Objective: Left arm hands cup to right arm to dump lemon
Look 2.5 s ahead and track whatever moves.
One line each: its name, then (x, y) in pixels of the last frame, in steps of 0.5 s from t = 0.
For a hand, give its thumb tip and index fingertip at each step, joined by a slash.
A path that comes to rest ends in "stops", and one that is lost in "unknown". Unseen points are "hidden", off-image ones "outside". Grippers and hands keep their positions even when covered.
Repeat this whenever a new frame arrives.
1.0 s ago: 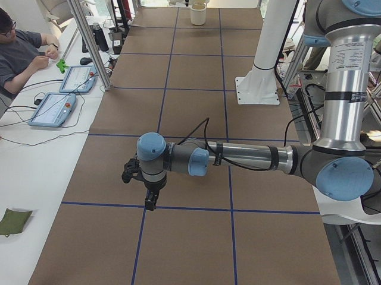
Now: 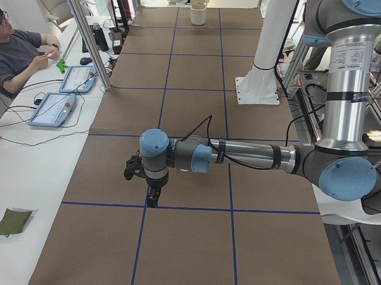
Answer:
human hand on the right: (46, 54)/(49, 57) (43, 52)/(46, 55) (40, 51)/(44, 54) stops

